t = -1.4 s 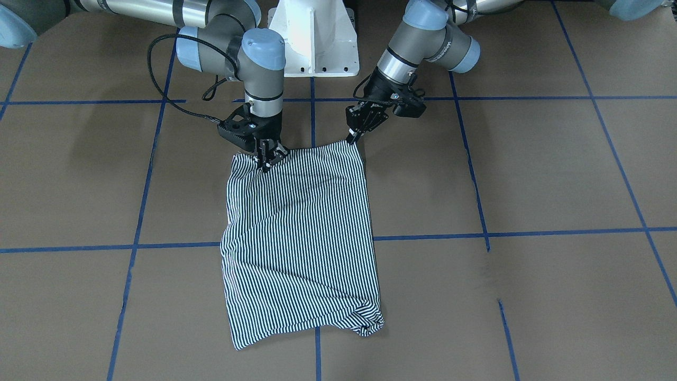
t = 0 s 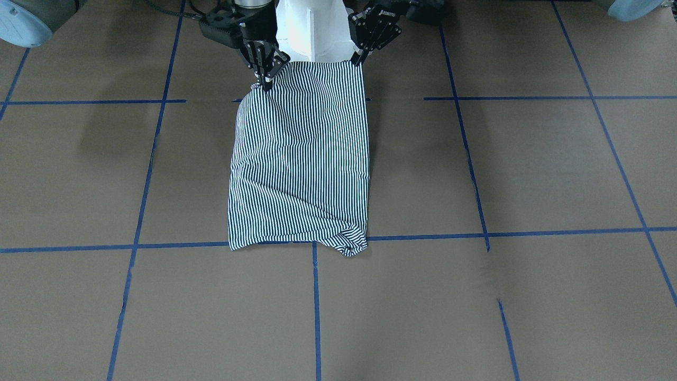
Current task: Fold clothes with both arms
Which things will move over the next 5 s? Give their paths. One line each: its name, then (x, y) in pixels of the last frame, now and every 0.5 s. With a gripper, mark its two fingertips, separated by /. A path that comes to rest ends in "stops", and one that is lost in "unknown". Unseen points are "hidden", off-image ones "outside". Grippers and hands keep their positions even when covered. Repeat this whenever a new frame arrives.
black-and-white striped garment: (301, 160) (301, 176) (300, 192) (298, 202) (297, 210) stops
robot's left gripper: (355, 67)/(355, 67) (349, 99)/(348, 99) (352, 149)/(352, 149) (354, 197)/(353, 197) (356, 211)/(355, 211) (361, 222)/(360, 222) (366, 228)/(365, 228) (399, 221)/(369, 220) (425, 216)/(387, 212) stops
robot's right gripper: (268, 90)/(267, 90) (263, 112)/(262, 111) (272, 158)/(271, 158) (271, 197)/(270, 197) (264, 218)/(263, 217) (263, 223)/(262, 222) (262, 223)/(261, 222) (285, 223)/(257, 213) (309, 204)/(271, 196) (301, 204)/(263, 200) (271, 237)/(232, 232)

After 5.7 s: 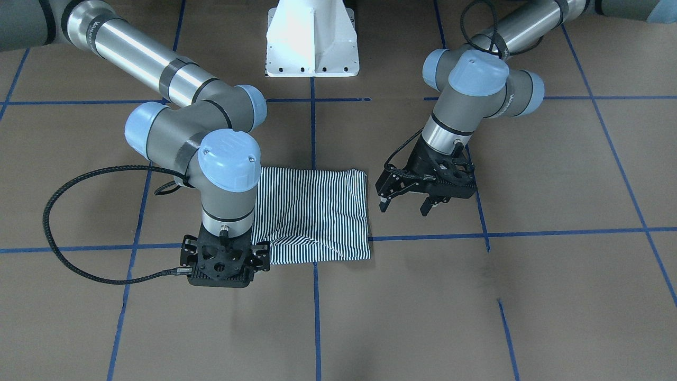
robot's left gripper: (421, 214)/(383, 210) (406, 213)/(368, 212) (391, 232)/(353, 233) (414, 243)/(376, 243) (451, 258)/(409, 255) (552, 223)/(501, 213) outside/(662, 162) outside outside outside outside
robot's right gripper: (251, 278)/(203, 275) (250, 262)/(202, 262) (241, 259)/(193, 259) (236, 260)/(188, 259) (230, 256)/(182, 257) (153, 239)/(100, 246) outside outside outside stops

